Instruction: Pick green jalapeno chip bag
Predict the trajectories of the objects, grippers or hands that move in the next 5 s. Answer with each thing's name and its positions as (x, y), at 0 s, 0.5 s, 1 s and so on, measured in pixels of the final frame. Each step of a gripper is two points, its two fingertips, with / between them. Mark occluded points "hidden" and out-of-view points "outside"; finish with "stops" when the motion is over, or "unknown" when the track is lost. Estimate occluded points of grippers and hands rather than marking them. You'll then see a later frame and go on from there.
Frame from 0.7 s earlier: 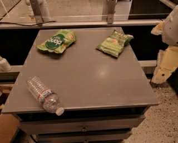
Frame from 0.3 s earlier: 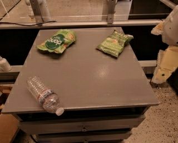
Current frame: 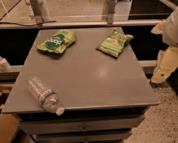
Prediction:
green jalapeno chip bag: (114, 44) (114, 44) (114, 44) (114, 44) (114, 44) (114, 44) (114, 44) (114, 44) (114, 43) (113, 42) (113, 39)
robot gripper with yellow fingers: (155, 82)/(152, 32) (145, 77)/(148, 30) (138, 68)/(146, 28) (132, 58)/(145, 26) (130, 54)/(145, 25) (125, 54)/(141, 27) (120, 52)/(135, 30) (114, 50)/(128, 33) (112, 49)/(124, 35) (113, 46)/(122, 36) (118, 42)/(122, 37)

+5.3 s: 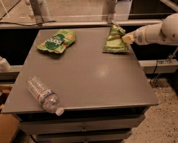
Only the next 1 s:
green jalapeno chip bag: (116, 39) (113, 38) (109, 33)
robot gripper with yellow fingers: (122, 39)/(124, 36) (119, 37)/(121, 34) (116, 33)/(118, 30)

